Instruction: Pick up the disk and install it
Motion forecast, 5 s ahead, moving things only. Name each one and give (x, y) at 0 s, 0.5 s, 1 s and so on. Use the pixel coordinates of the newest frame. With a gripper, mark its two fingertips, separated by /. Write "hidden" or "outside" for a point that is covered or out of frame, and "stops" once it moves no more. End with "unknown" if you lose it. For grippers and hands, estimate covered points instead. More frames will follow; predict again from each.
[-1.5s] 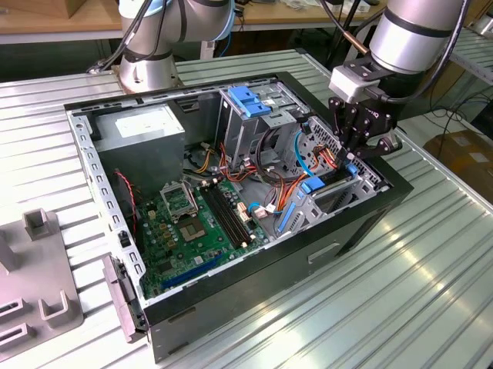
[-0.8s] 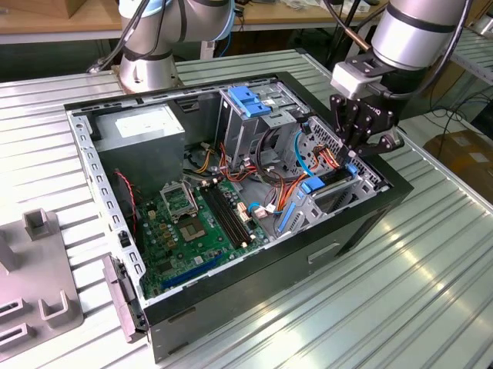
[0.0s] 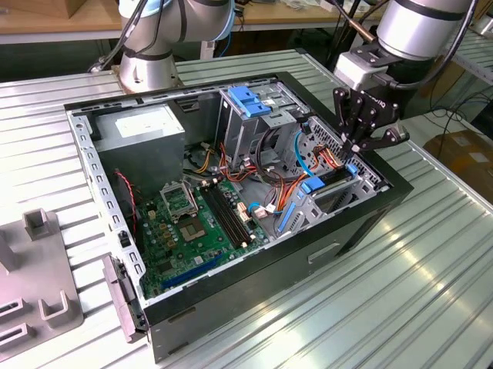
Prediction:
gripper: (349, 151)/(349, 151) (345, 145)/(345, 145) (344, 141)/(344, 141) (342, 138)/(342, 138) (340, 136)/(340, 136) (336, 133)/(336, 133) (332, 130)/(332, 131) (327, 130)/(327, 130) (318, 126)/(319, 126) (312, 119)/(312, 119) (308, 119)/(312, 122)

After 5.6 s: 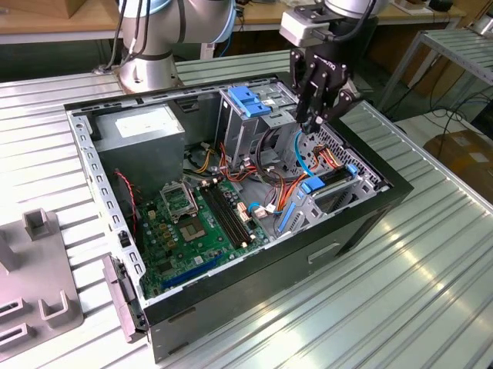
blue SATA cable: (301, 150) (301, 150) (299, 149) (298, 149) (298, 150) (299, 151) (299, 152) (300, 155) (303, 156) (306, 158) (307, 159)
gripper: (302, 116)/(314, 128) (299, 117)/(311, 128) (302, 121)/(307, 127) (304, 126)/(305, 126) (303, 127)/(307, 130) (304, 129)/(309, 134) (307, 134)/(309, 136) (311, 138)/(313, 141) (315, 143)/(318, 145) (324, 152)/(326, 154) (327, 154)/(330, 157)

